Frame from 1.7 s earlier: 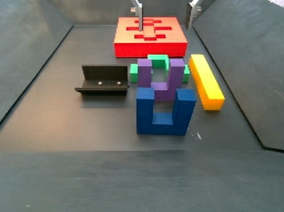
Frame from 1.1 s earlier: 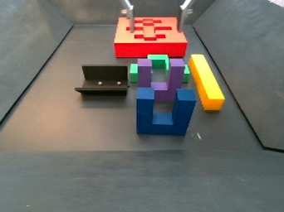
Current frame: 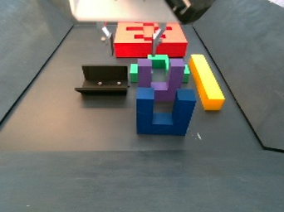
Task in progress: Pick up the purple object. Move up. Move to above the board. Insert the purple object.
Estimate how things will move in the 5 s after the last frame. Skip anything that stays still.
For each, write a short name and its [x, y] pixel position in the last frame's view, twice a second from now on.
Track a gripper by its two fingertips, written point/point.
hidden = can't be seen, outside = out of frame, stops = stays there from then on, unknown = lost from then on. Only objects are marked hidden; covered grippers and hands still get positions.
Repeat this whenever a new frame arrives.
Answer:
purple U-shaped block: [160, 80] [160, 80] [160, 80] [160, 80] [160, 80] [160, 80] [156, 80] [154, 80] [157, 78] [157, 66] [164, 18]
gripper: [111, 54]/[149, 55] [110, 53]/[148, 55] [115, 63]/[153, 64] [116, 61]/[153, 62] [118, 75]/[154, 75] [118, 73]/[154, 74] [128, 73]/[144, 74] [129, 74]/[145, 74] [133, 73]/[149, 73] [131, 61]/[148, 61] [131, 7]/[152, 8]

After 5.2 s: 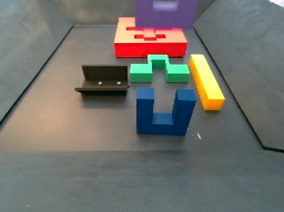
purple U-shaped block: [166, 3] hidden hidden hidden hidden hidden [140, 0] [142, 3] [145, 5] [147, 7] [148, 9]

